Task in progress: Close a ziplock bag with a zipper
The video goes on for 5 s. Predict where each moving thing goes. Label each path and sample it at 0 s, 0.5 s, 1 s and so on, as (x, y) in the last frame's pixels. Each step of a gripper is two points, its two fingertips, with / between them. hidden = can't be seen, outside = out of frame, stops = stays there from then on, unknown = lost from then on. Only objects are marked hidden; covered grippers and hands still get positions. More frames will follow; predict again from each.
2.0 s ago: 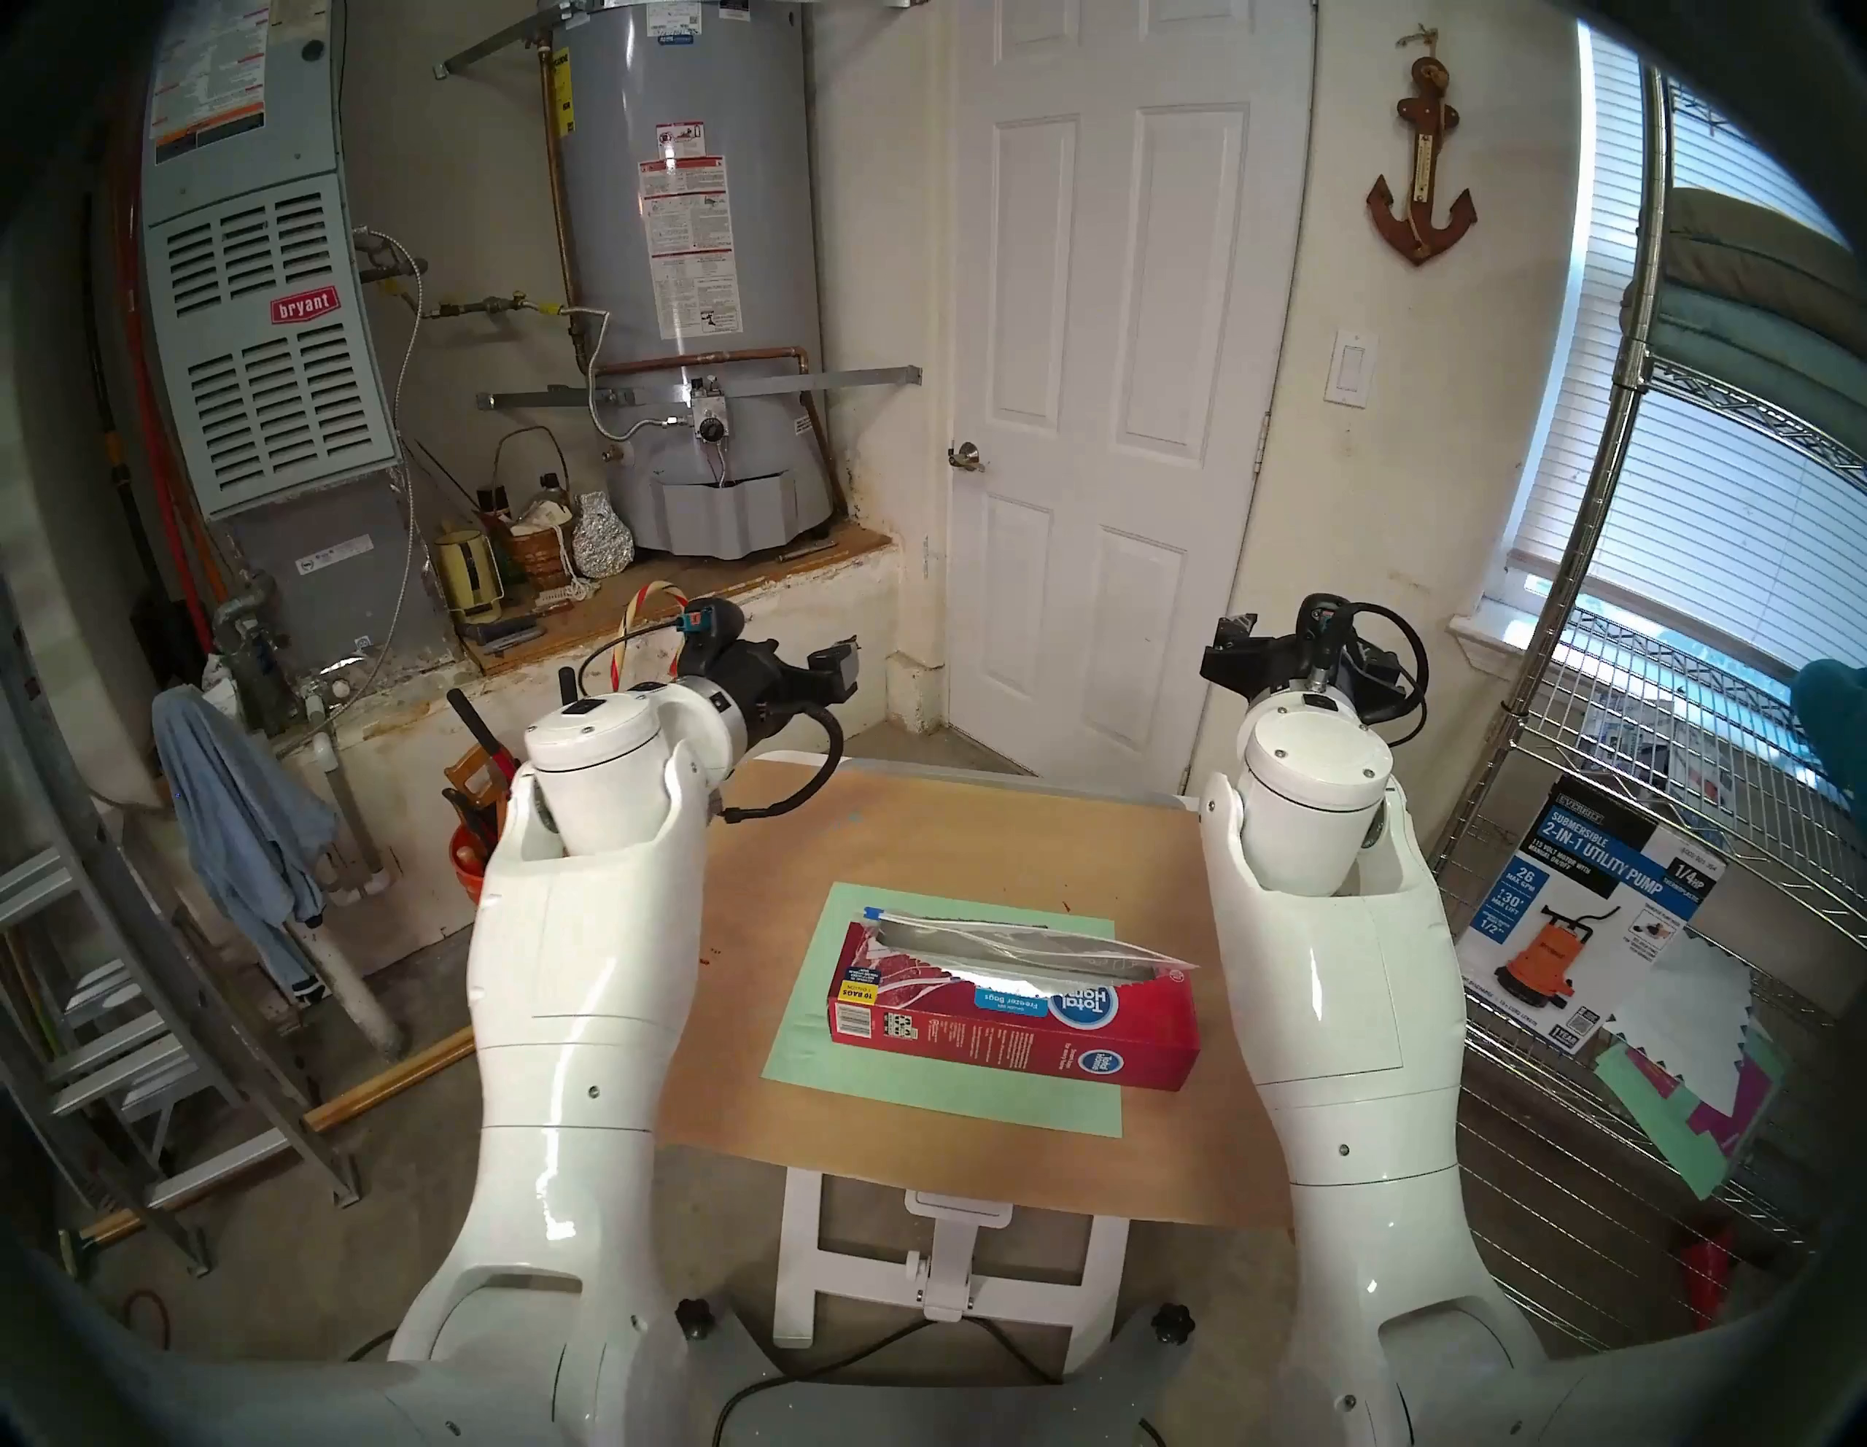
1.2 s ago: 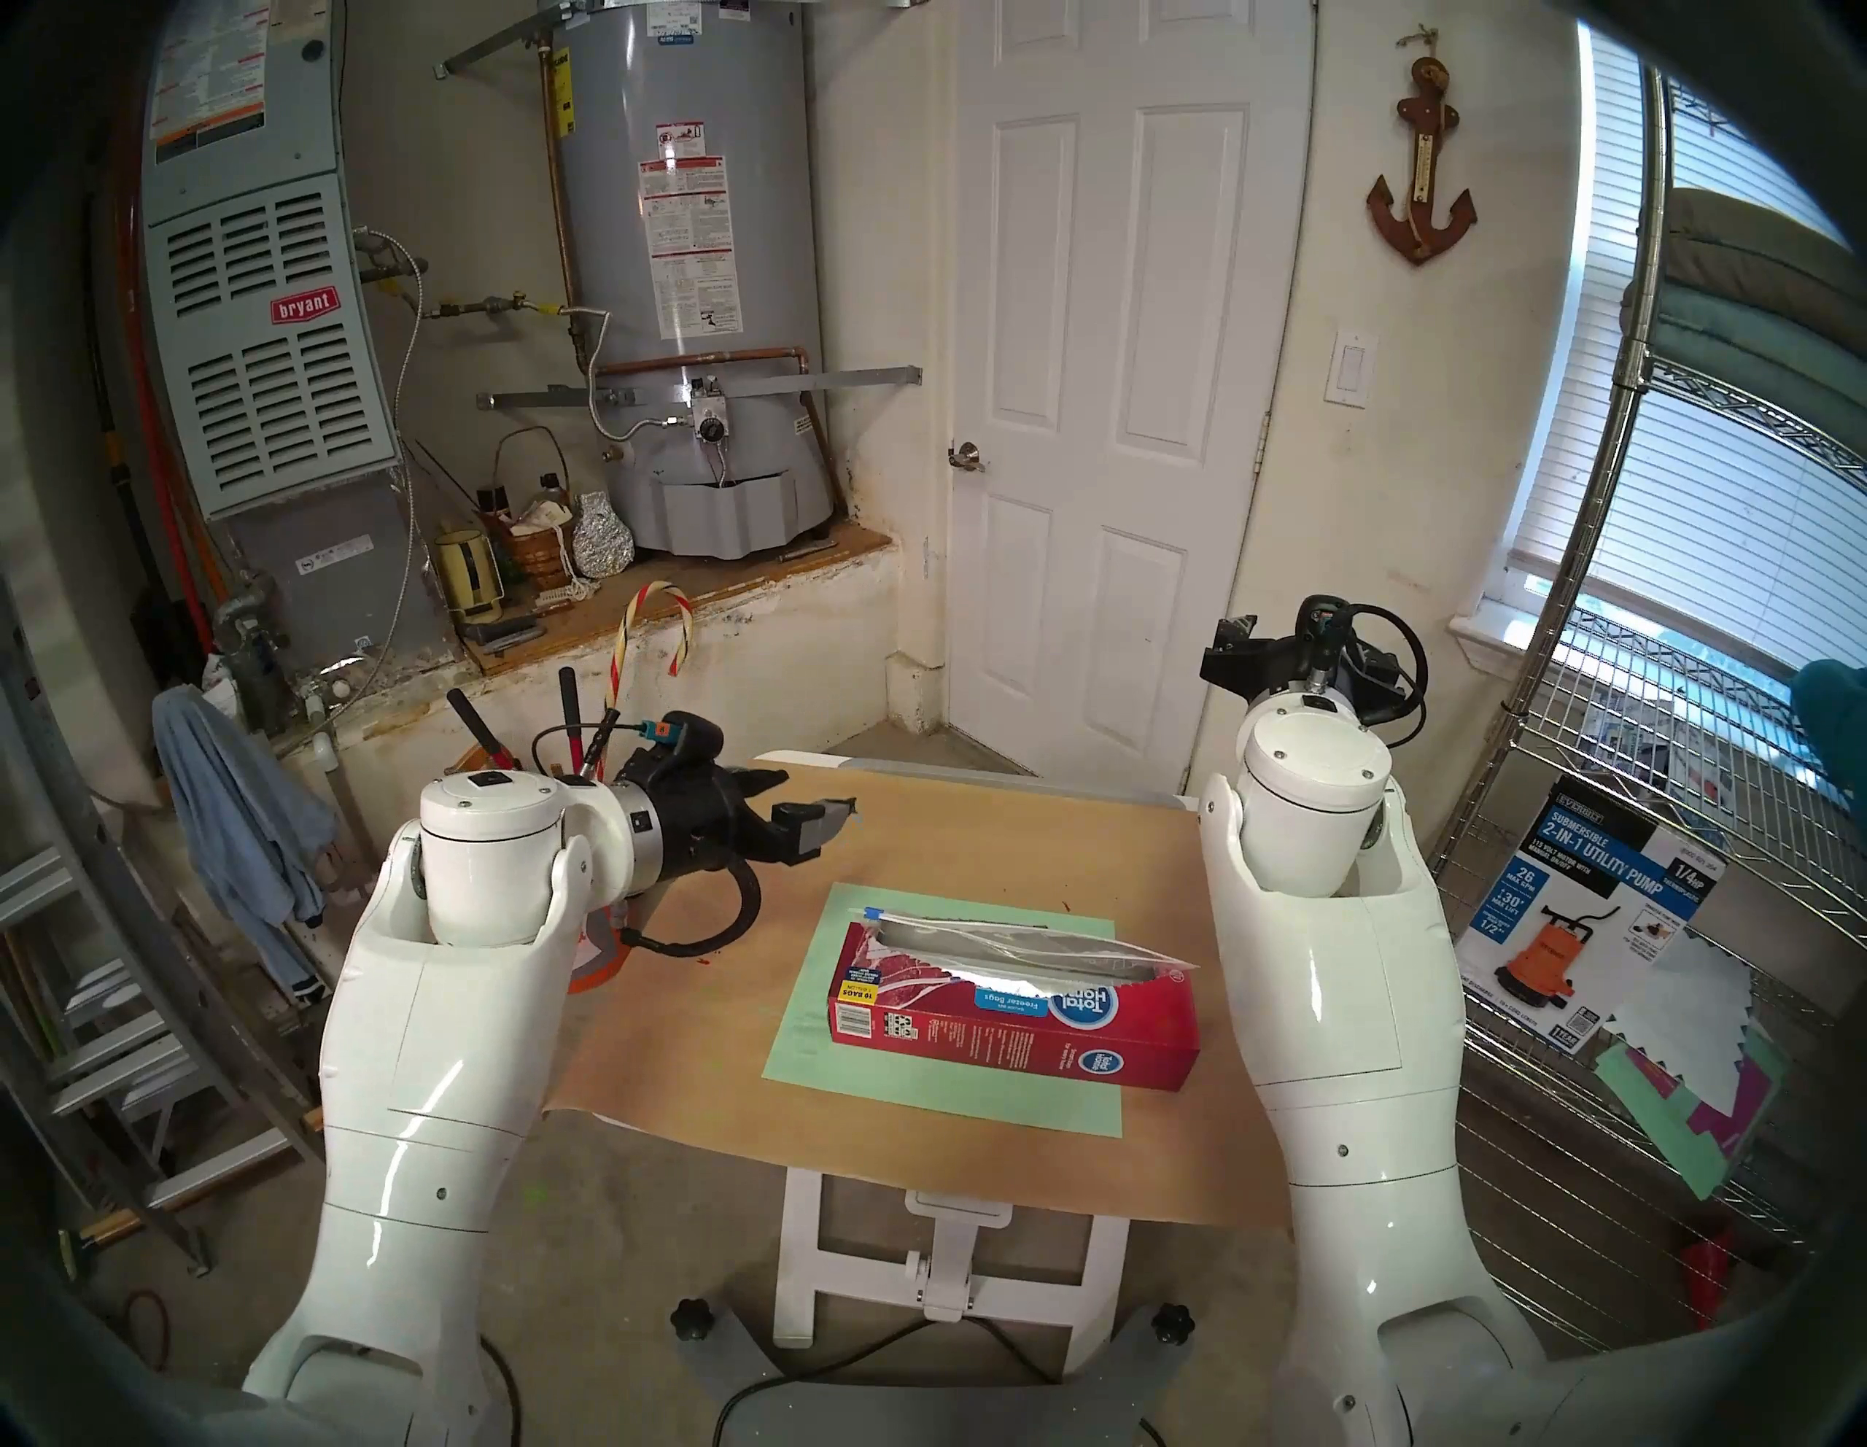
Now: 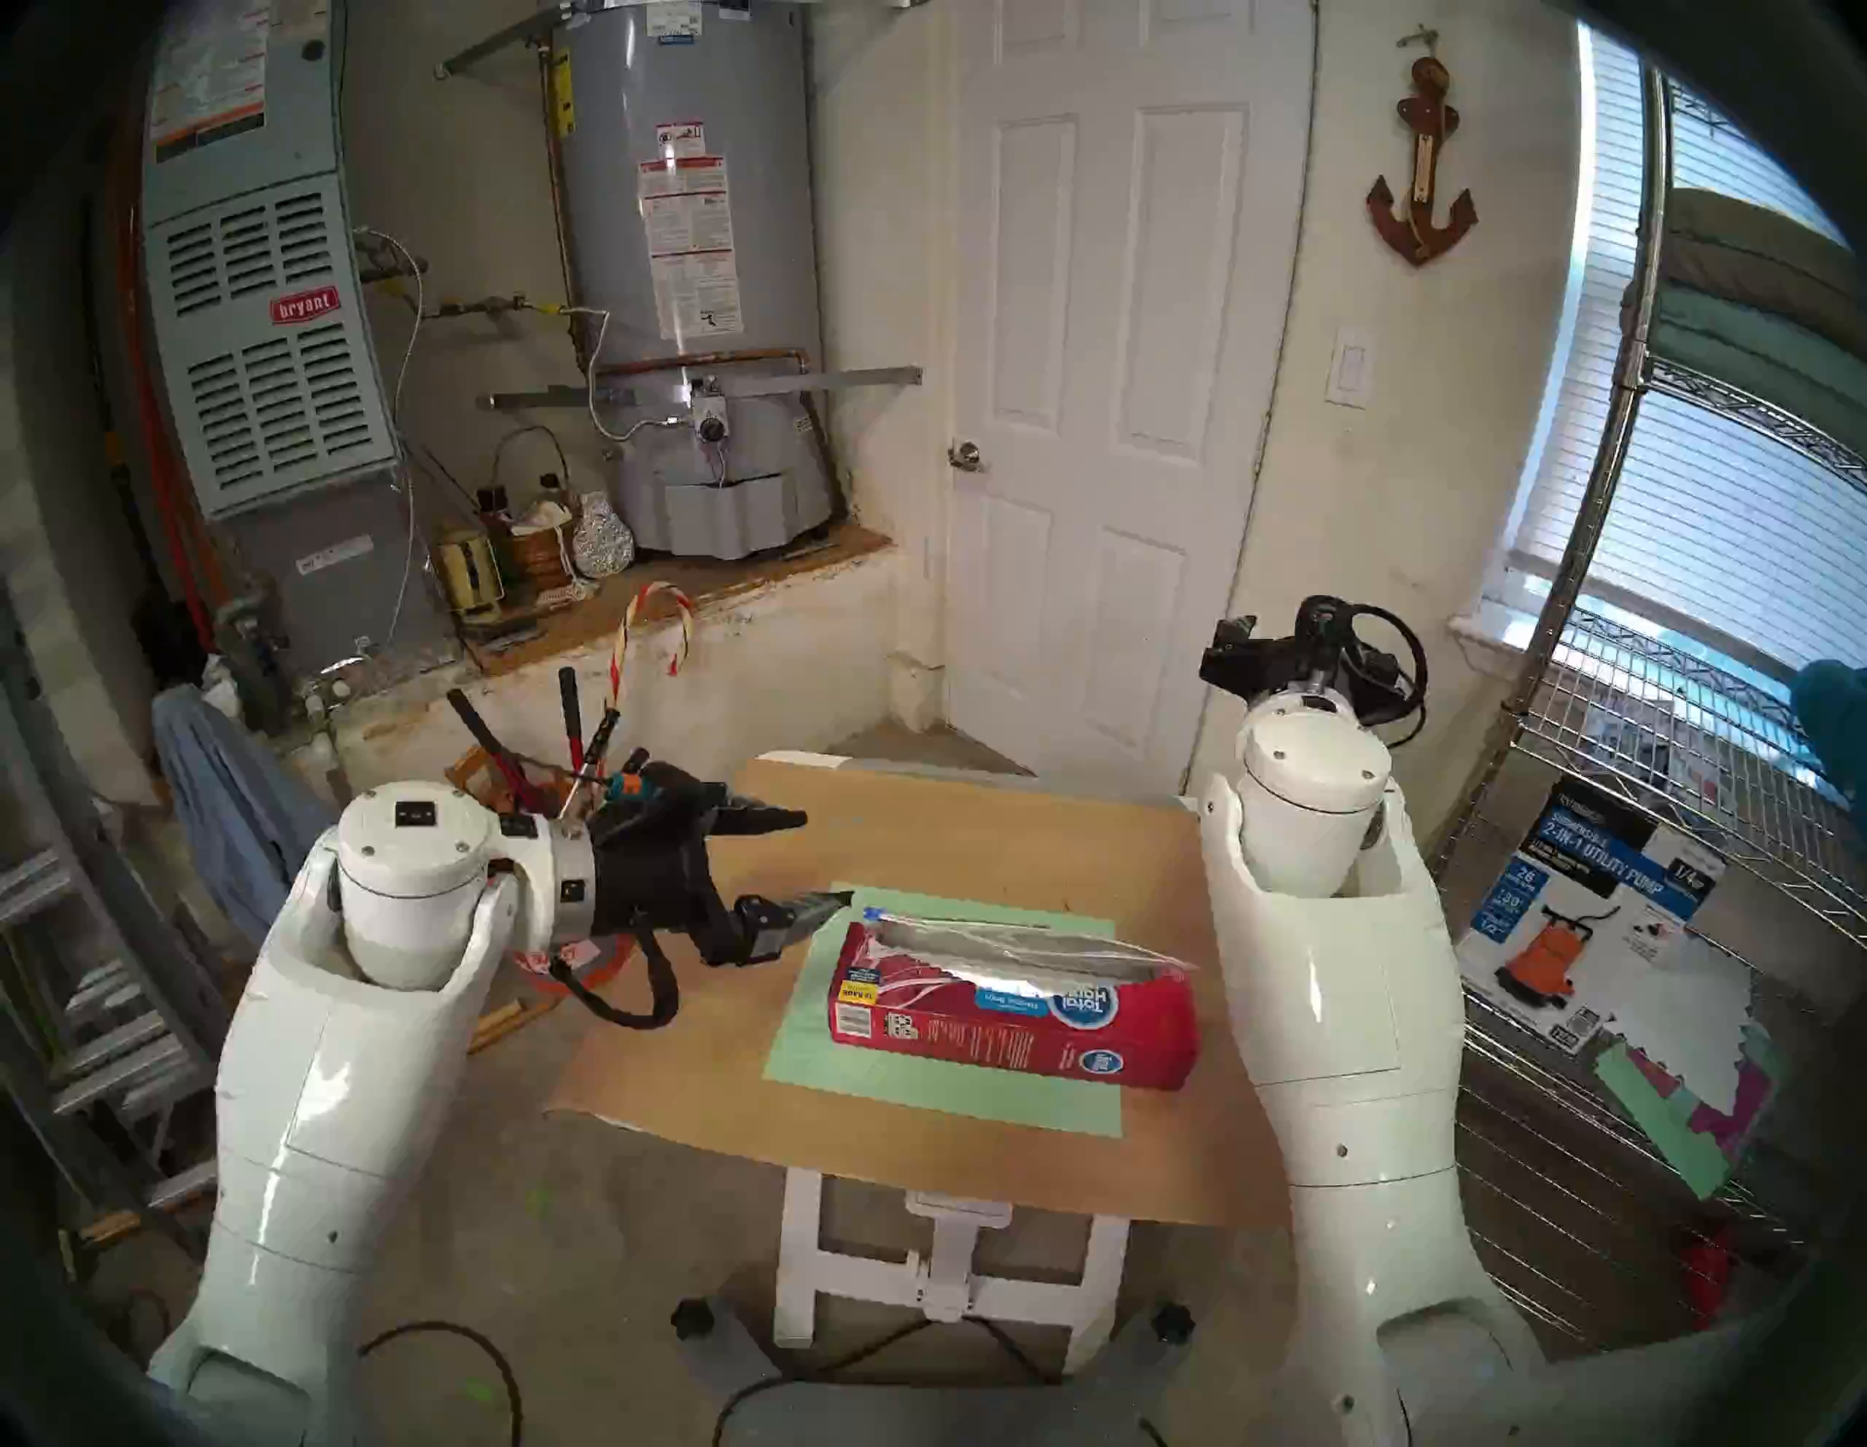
robot's left gripper: (801, 819)/(845, 889) (799, 878)/(836, 953) (831, 874)/(863, 950) (850, 855)/(879, 922) (860, 865)/(877, 906) (869, 879)/(876, 896) (877, 876)/(877, 879) stops
robot's right gripper: (1347, 635)/(1254, 616) (1346, 635)/(1254, 616) (1346, 635)/(1254, 616) (1347, 635)/(1254, 616) (1346, 635)/(1254, 616) (1346, 635)/(1254, 616) (1321, 626)/(1229, 612) (1156, 620)/(1067, 626) (1030, 646)/(944, 676) (949, 697)/(868, 748) (941, 748)/(870, 810)

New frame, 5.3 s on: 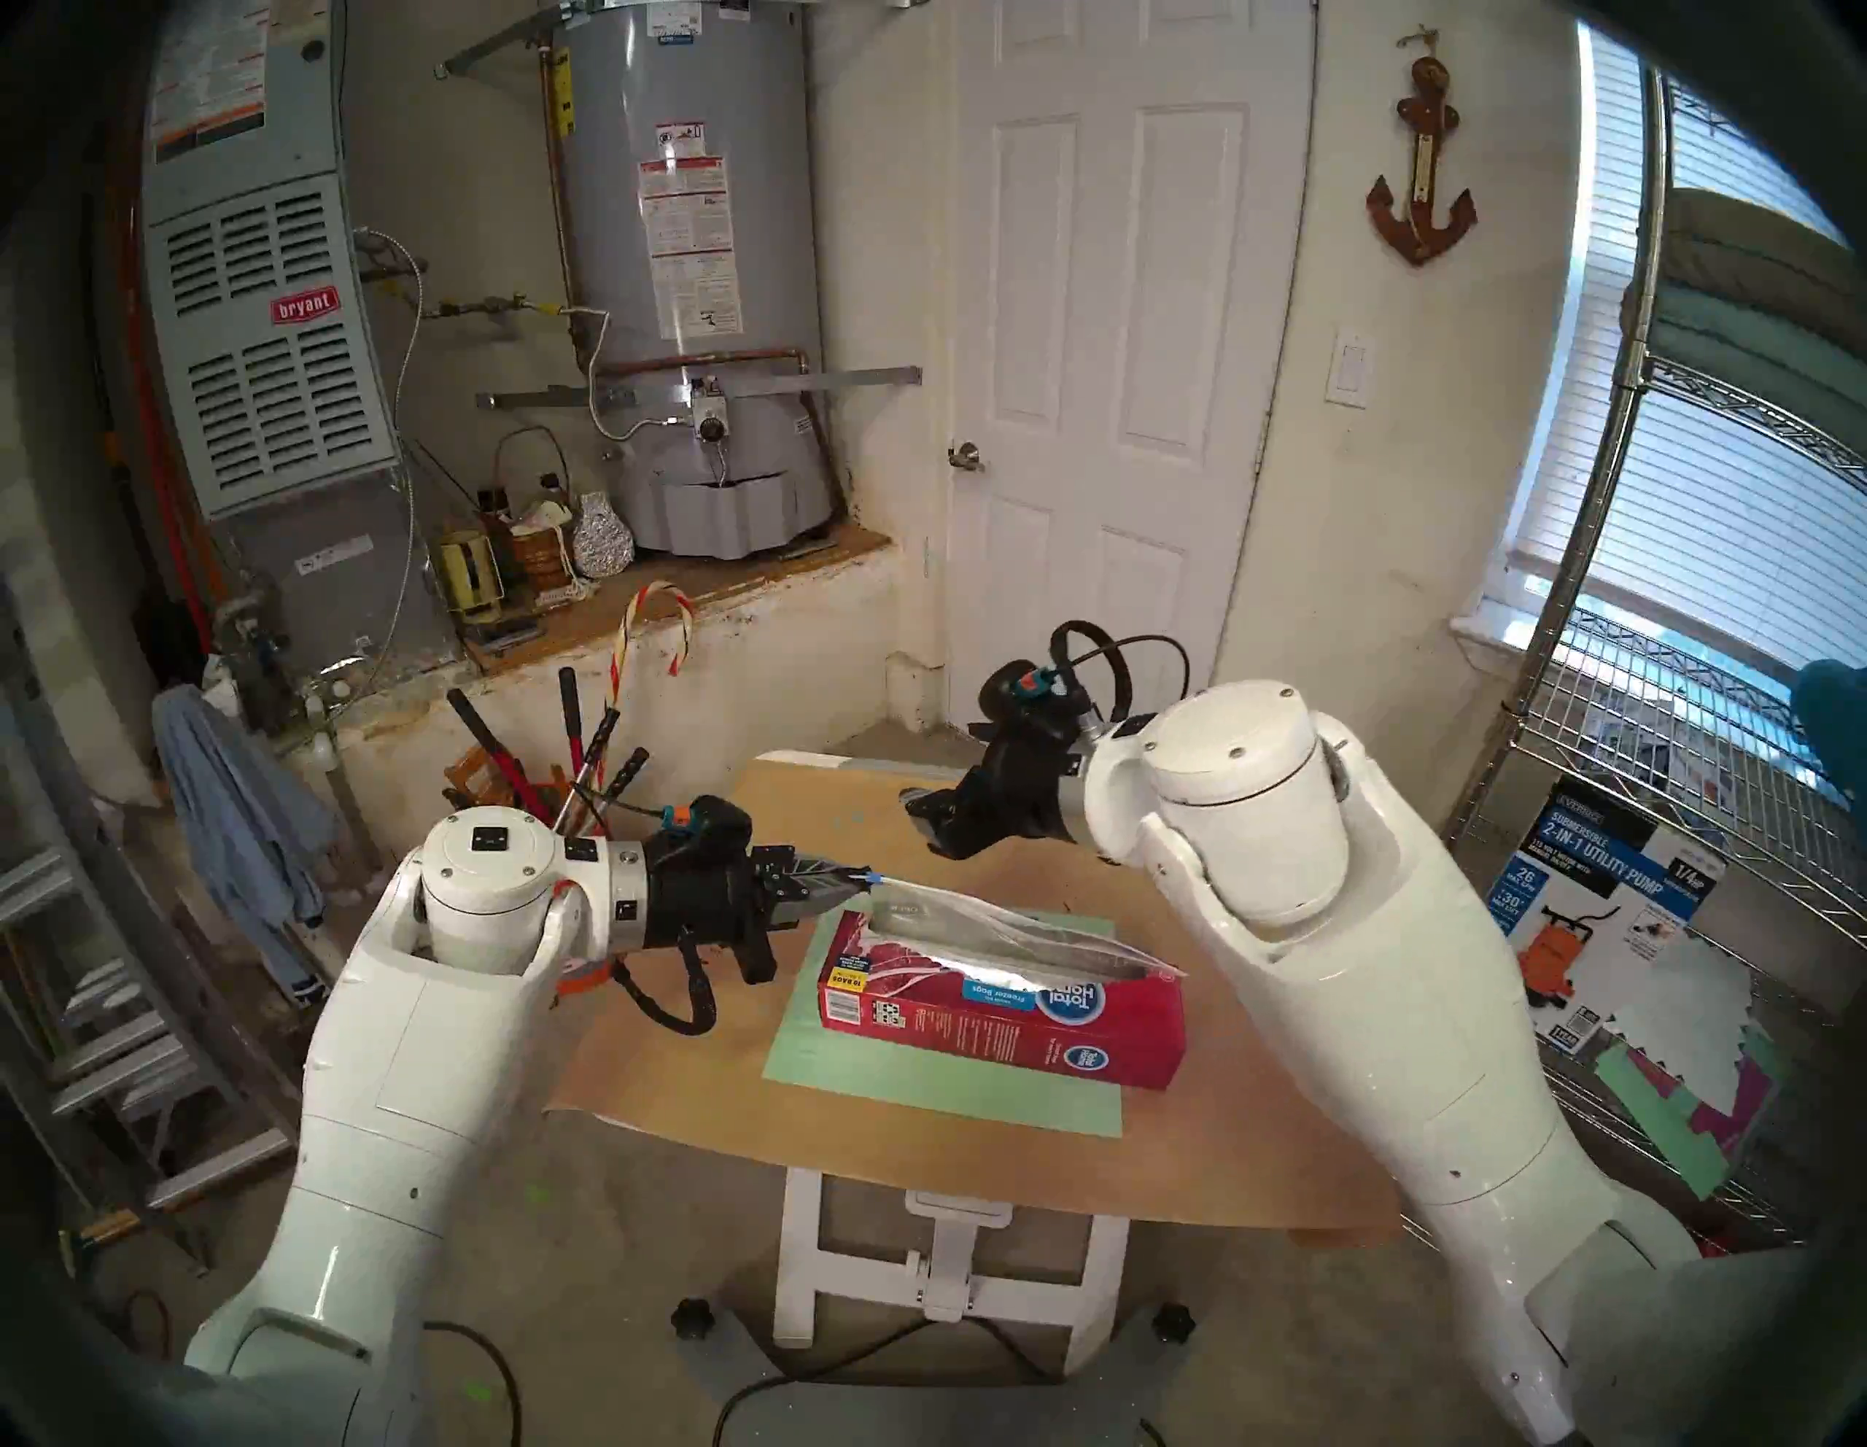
robot's right gripper: (973, 735)/(903, 794) (961, 791)/(899, 864) (930, 827)/(876, 916) (921, 835)/(870, 921) (910, 831)/(858, 916) (901, 846)/(862, 909) (891, 858)/(862, 904) (885, 862)/(859, 906) (878, 867)/(857, 903) (871, 871)/(864, 883) (872, 876)/(867, 886)

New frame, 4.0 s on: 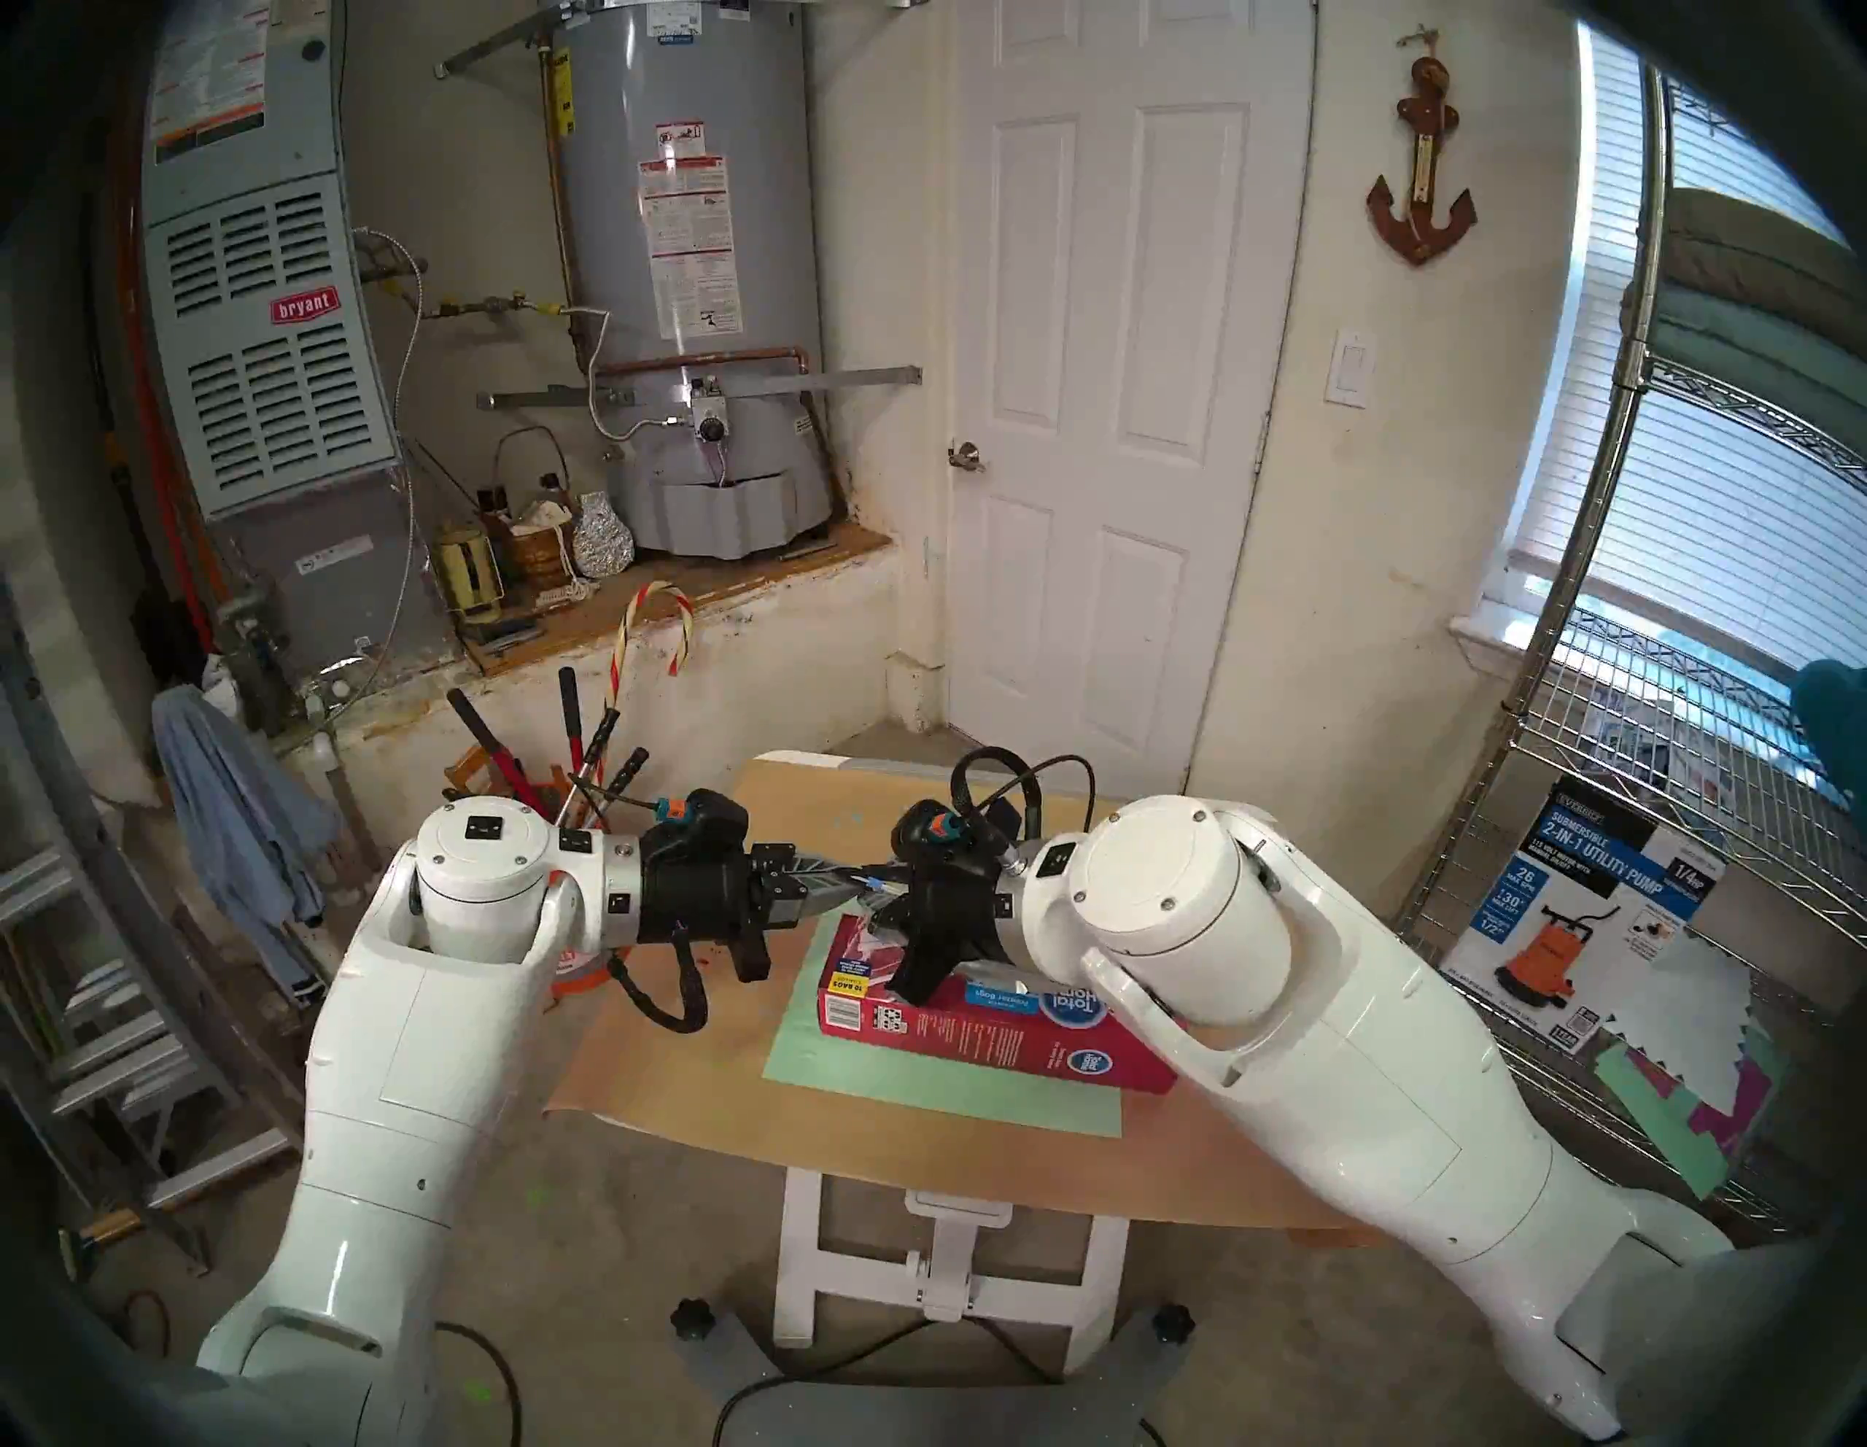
red cardboard box: (1001, 1003) (997, 1001) (994, 999) (992, 998) (994, 998) (994, 998) (992, 996) (992, 995) (987, 993) (978, 981) (995, 966)
robot's left gripper: (865, 878)/(867, 881) (860, 876)/(861, 879) (859, 866)/(860, 869) (859, 870)/(860, 873) (862, 871)/(863, 874) (863, 869)/(864, 872) (859, 867)/(861, 870) (862, 865)/(863, 867) (861, 866)/(862, 869) (842, 865)/(843, 867) (812, 857)/(813, 860)
robot's right gripper: (878, 867)/(857, 903) (871, 871)/(864, 883) (872, 876)/(867, 886) (881, 873)/(876, 881) (896, 839)/(858, 897) (885, 854)/(863, 889) (879, 857)/(864, 880) (880, 868)/(877, 872) (893, 868)/(892, 871) (934, 871)/(932, 874) (990, 873)/(989, 876)

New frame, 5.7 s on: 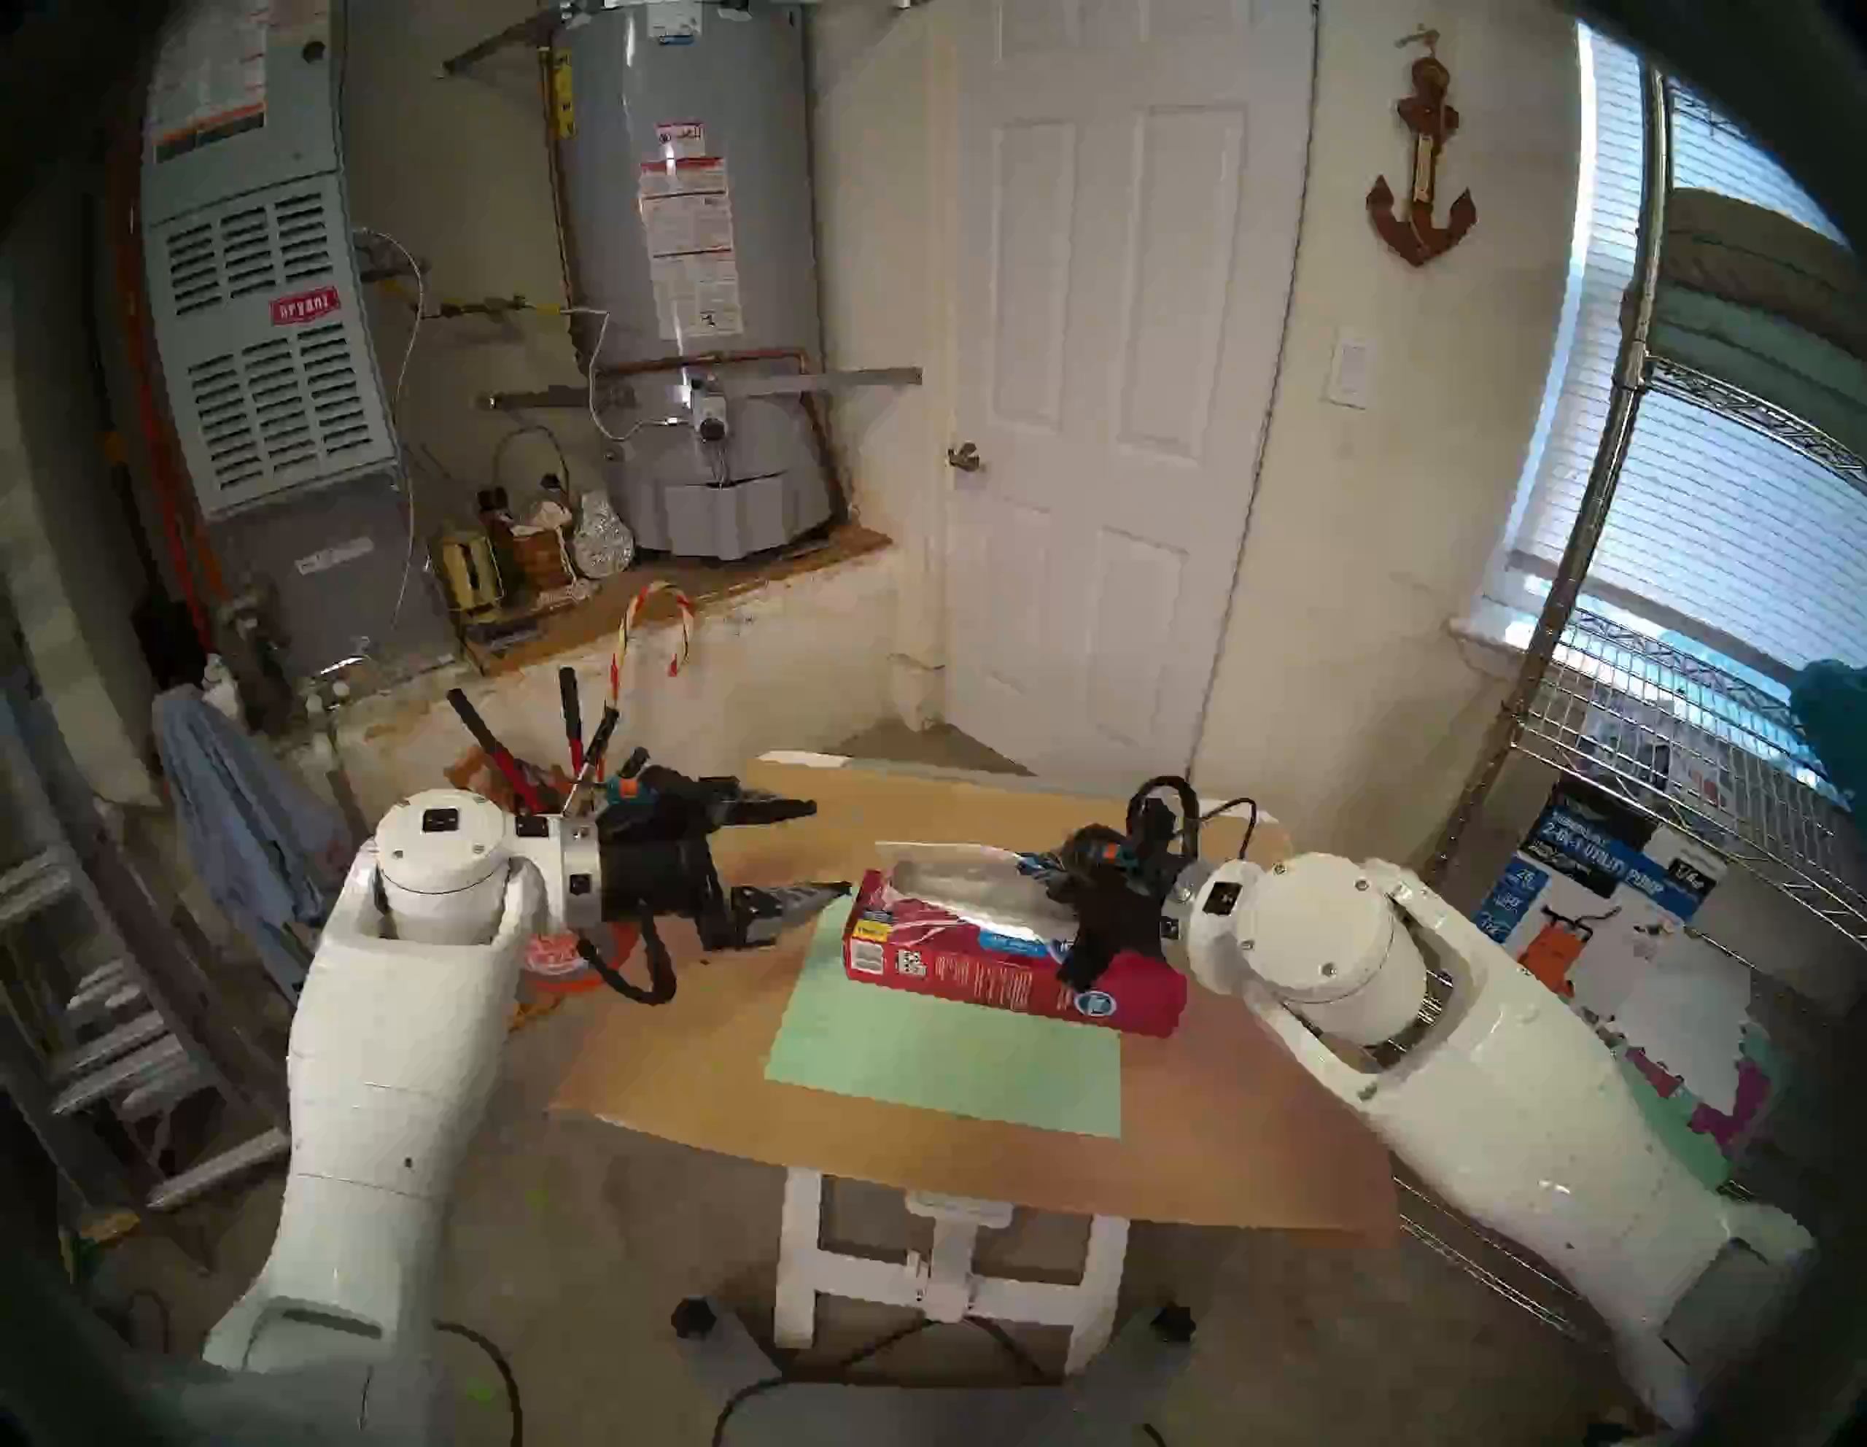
clear ziplock bag: (1021, 896) (1004, 896) (1004, 893) (1003, 890) (999, 889) (990, 883) (980, 881) (972, 881) stops
red cardboard box: (1015, 954) (1001, 954) (1001, 954) (1000, 954) (997, 953) (990, 951) (983, 948) (974, 948) (964, 948) stops
robot's left gripper: (820, 841)/(823, 846) (860, 814)/(887, 886) (890, 824)/(912, 894) (901, 817)/(913, 856) (904, 836)/(905, 839) (892, 837)/(893, 840) (881, 841)/(882, 844) (856, 835)/(857, 837) (849, 832)/(849, 835) (851, 836)/(852, 838) (836, 830)/(836, 833)
robot's right gripper: (1028, 862)/(1026, 865) (1007, 866)/(1005, 869) (1005, 862)/(1003, 865) (1005, 860)/(1003, 862) (1005, 858)/(1003, 861) (1008, 850)/(1006, 853) (1031, 853)/(1030, 856) (1077, 853)/(1075, 856) (1104, 862)/(1103, 865) (1132, 868)/(1130, 871) (1166, 861)/(1165, 864)

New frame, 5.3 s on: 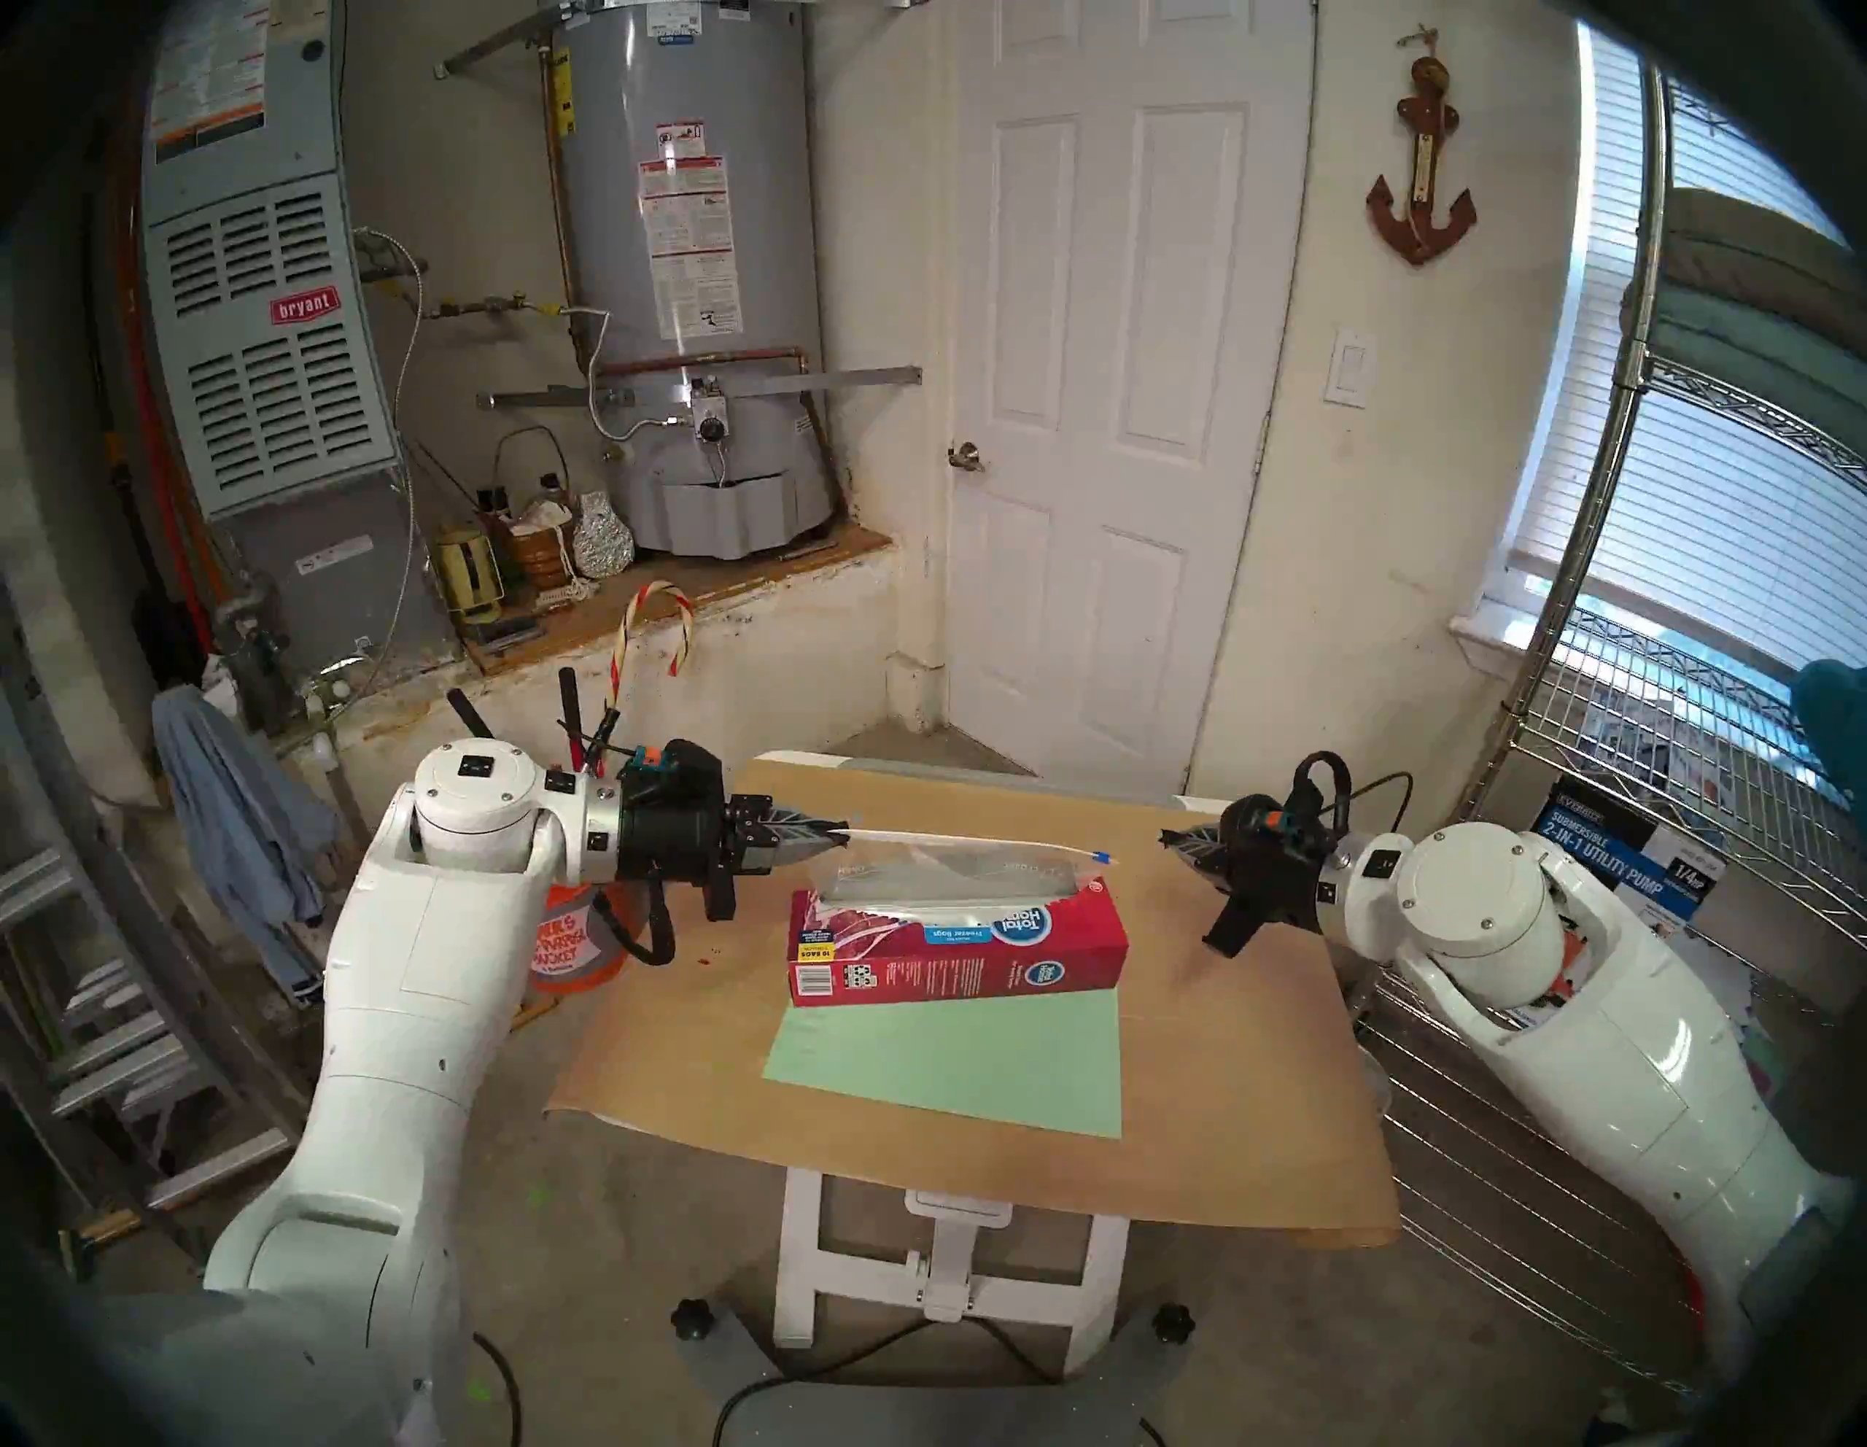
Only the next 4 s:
clear ziplock bag: (957, 875) (977, 873) (998, 872) stops
red cardboard box: (957, 942) (977, 938) (995, 936) stops
robot's left gripper: (839, 832)/(840, 835) (867, 838)/(867, 840) (886, 826)/(886, 829) (895, 824)/(895, 826) (881, 759)/(905, 822) (862, 620)/(911, 663) (876, 599)/(937, 623) (859, 599)/(929, 612) (804, 607)/(879, 620)
robot's right gripper: (1169, 837)/(1167, 839) (1214, 755)/(1152, 811) (1239, 703)/(1163, 732) (1271, 683)/(1187, 688) (1315, 692)/(1229, 676) (1348, 693)/(1263, 666) (1410, 697)/(1326, 662) (1434, 689)/(1352, 648) (1445, 679)/(1364, 633)

